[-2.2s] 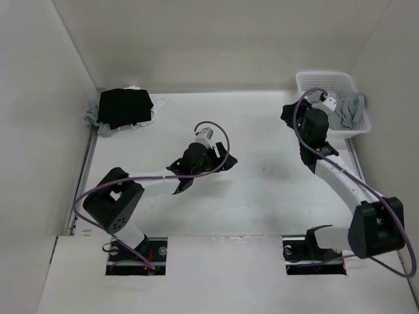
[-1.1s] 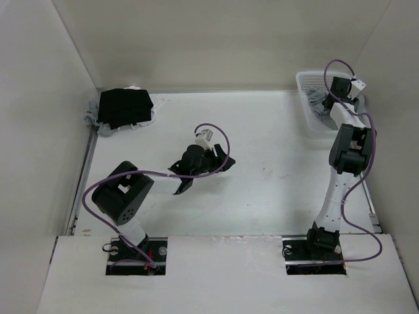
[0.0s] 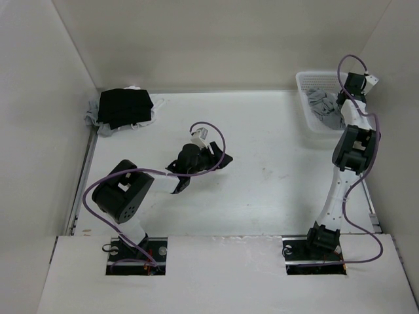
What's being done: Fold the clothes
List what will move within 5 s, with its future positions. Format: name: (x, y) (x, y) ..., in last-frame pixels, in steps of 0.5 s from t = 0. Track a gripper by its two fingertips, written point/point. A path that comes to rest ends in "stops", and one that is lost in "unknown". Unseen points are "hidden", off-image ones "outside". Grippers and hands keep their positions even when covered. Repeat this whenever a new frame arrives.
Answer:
grey tank top: (336, 109) (331, 108) (273, 125) (254, 147) (250, 170) (249, 178) (248, 164) (242, 119) (233, 132) (226, 142) (226, 142)
robot's left gripper: (224, 159)/(232, 158) (224, 159)/(232, 158) (203, 147)/(211, 144) (177, 153)/(185, 148) (184, 183)/(194, 180) (183, 188)/(193, 185) (188, 191)/(190, 190) (191, 91)/(193, 90) (169, 99)/(171, 98) (160, 172)/(166, 168) (175, 163)/(185, 160)
robot's right gripper: (347, 104)/(349, 106) (346, 97)/(346, 97) (314, 30)/(314, 30) (229, 193)/(233, 192) (239, 196)/(248, 195) (233, 191)/(246, 190) (232, 195)/(234, 195) (246, 78)/(246, 78) (246, 124)/(249, 123) (250, 185)/(250, 185) (230, 164)/(235, 163)

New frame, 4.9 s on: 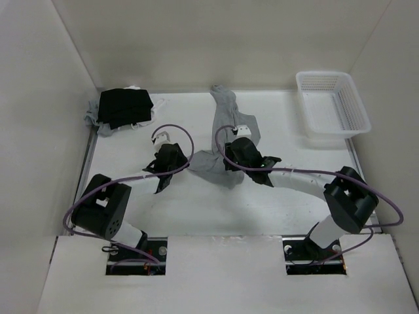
grey tank top: (226, 142) (226, 142) (225, 146) (222, 152) (222, 152) (222, 152) (222, 152) (220, 141) (220, 130) (223, 130) (212, 67)
robot's left gripper: (177, 163)/(186, 159) (184, 160)/(187, 159) (179, 160)/(181, 159) (169, 161)/(171, 160) (168, 167)/(170, 166) (168, 167)/(170, 166) (170, 165)/(172, 164) (166, 153)/(168, 152) (98, 88)/(99, 87) (142, 61)/(144, 60) (146, 33)/(148, 32)
robot's right gripper: (225, 160)/(231, 159) (234, 162)/(241, 161) (248, 170)/(248, 170) (253, 193)/(261, 194) (248, 204)/(254, 206) (246, 206)/(249, 207) (243, 207)/(245, 207) (259, 186)/(259, 186) (330, 82)/(330, 82) (301, 42)/(301, 42) (277, 27)/(277, 27)

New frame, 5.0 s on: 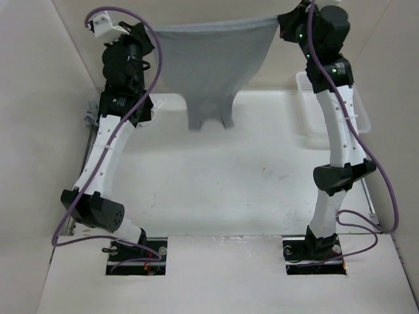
grey tank top: (211, 65) (213, 99) (207, 157) (205, 174) (210, 155) (211, 149) (211, 149) (211, 149) (211, 149) (211, 149) (210, 176)
robot's left gripper: (139, 24)/(141, 23) (144, 71)/(146, 70) (148, 155)/(149, 154) (152, 171)/(153, 170) (156, 124)/(158, 122) (162, 149)/(170, 144) (165, 178)/(171, 172) (164, 179)/(168, 175) (165, 180)/(166, 178) (165, 176)/(166, 174) (135, 148)/(136, 147)
robot's right gripper: (281, 16)/(281, 16) (281, 82)/(281, 82) (260, 185)/(260, 185) (257, 186)/(257, 186) (251, 113)/(251, 113) (252, 147)/(252, 147) (254, 172)/(260, 174) (255, 172)/(262, 175) (257, 176)/(262, 179) (256, 176)/(256, 176) (284, 167)/(284, 167)

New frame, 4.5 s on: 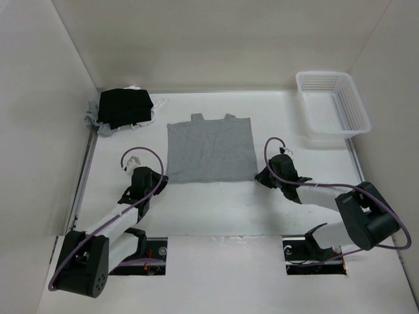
grey tank top: (211, 149) (210, 175) (211, 195) (218, 178) (215, 171) (215, 178) (216, 179) (221, 180) (228, 179) (225, 179) (218, 180)
robot's left gripper: (165, 177)/(166, 176) (145, 149)/(146, 148) (145, 150)/(147, 150) (163, 144)/(164, 143) (160, 152)/(161, 151) (161, 183)/(163, 181) (173, 184)/(178, 181) (187, 170)/(191, 168) (186, 169)/(191, 167) (178, 163)/(182, 160) (173, 164)/(178, 160)
robot's right gripper: (256, 176)/(256, 176) (275, 168)/(275, 168) (279, 159)/(279, 159) (260, 138)/(260, 138) (267, 159)/(267, 159) (265, 189)/(265, 189) (262, 180)/(270, 186) (257, 180)/(257, 180) (268, 164)/(268, 164) (218, 165)/(218, 165) (196, 179)/(204, 177)

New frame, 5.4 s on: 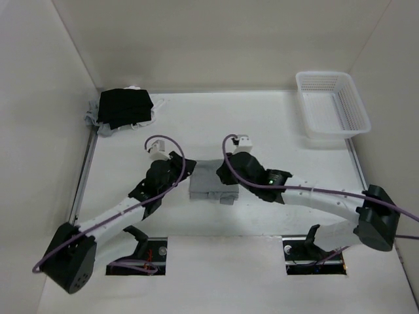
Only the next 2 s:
robot's left gripper: (189, 164)/(195, 161) (215, 174)/(221, 172) (200, 176)/(205, 174) (170, 172)/(179, 167) (167, 179)/(177, 173)
robot's right gripper: (217, 171)/(218, 171) (230, 165)/(230, 165) (226, 157)/(232, 159) (255, 157)/(255, 157) (260, 155)/(268, 159)

